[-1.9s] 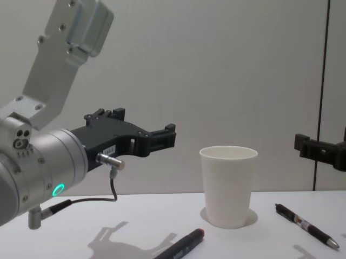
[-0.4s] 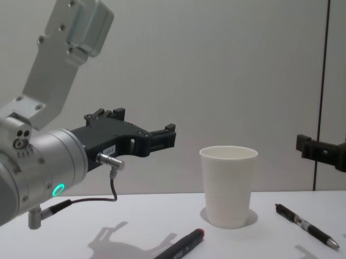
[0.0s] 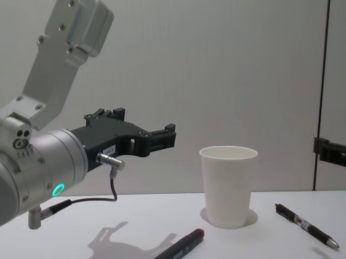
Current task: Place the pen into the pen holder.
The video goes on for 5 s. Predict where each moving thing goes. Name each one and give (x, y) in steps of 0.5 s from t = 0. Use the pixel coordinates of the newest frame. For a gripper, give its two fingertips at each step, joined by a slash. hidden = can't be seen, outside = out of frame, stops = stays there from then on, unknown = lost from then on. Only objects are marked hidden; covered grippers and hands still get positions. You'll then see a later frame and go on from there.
right gripper: (317, 146)/(345, 138) (341, 146)/(345, 139) (336, 155)/(345, 149) (314, 173)/(345, 168) (300, 191)/(344, 185) (294, 206)/(339, 199) (287, 217)/(332, 211) (284, 224)/(327, 218) (282, 227)/(325, 221) (284, 227)/(325, 222) (285, 227)/(323, 222)

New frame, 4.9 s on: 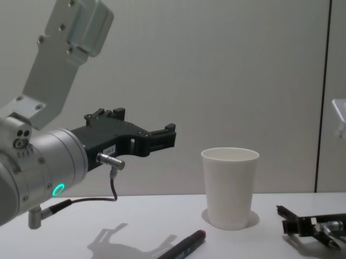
black ballpoint pen: (307, 226) (307, 226) (307, 226) (307, 226) (307, 226) (308, 227) (308, 227) (307, 225) (300, 199) (295, 158) (291, 112)
right gripper: (285, 227)/(324, 222) (287, 226)/(321, 222) (290, 226)/(318, 222) (293, 225)/(316, 222) (296, 225)/(313, 223) (299, 225)/(310, 223) (300, 225)/(309, 223) (300, 224)/(308, 222) (294, 198)/(303, 196) (288, 157)/(299, 155) (286, 112)/(298, 111)

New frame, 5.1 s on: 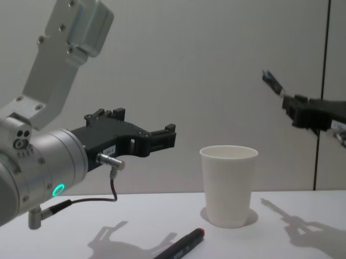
black ballpoint pen: (290, 103) (279, 88) (260, 95) (241, 101) (221, 108) (213, 119) (210, 142) (214, 159) (219, 174) (221, 178) (221, 178)
right gripper: (285, 104)/(297, 102) (275, 89)/(287, 87) (256, 95)/(267, 93) (237, 101)/(248, 99) (218, 107)/(228, 105) (210, 118)/(219, 115) (206, 124)/(218, 120) (201, 127)/(224, 119) (195, 130)/(231, 117) (210, 126)/(250, 115) (232, 129)/(274, 118)

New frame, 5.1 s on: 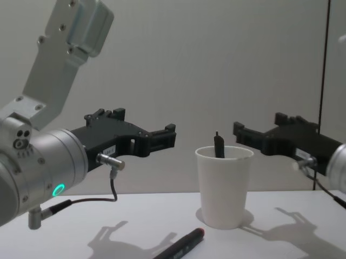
left gripper: (121, 117)/(172, 134) (121, 117)/(172, 134) (121, 117)/(172, 134) (122, 119)/(173, 137) (126, 130)/(176, 148) (129, 141)/(180, 159) (132, 167)/(182, 187) (133, 203)/(184, 227) (133, 229)/(183, 249) (131, 249)/(181, 258) (129, 250)/(180, 258)
right gripper: (236, 129)/(278, 119) (265, 135)/(311, 126) (283, 139)/(330, 130) (298, 143)/(345, 134) stops

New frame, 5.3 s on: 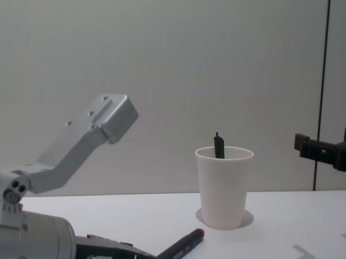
left gripper: (128, 251)/(179, 258) (131, 250)/(181, 258) (134, 248)/(184, 258) (136, 249)/(184, 258) (137, 250)/(185, 258) (138, 250)/(185, 258) (138, 250)/(185, 258) (140, 250)/(185, 258) stops

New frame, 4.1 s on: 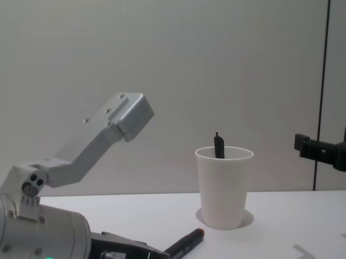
black marker with red ends: (171, 255) (171, 255) (171, 255) (171, 255) (171, 255) (172, 256) (172, 245) (171, 227) (181, 178) (193, 143) (206, 130)
left gripper: (142, 250)/(185, 258) (142, 251)/(185, 258) (142, 251)/(184, 258) (142, 252)/(184, 258) (152, 255)/(177, 258) (158, 257)/(171, 258) (161, 245)/(172, 247) (165, 224)/(176, 228) (176, 177)/(186, 179) (187, 143)/(197, 145) (197, 130)/(210, 132)

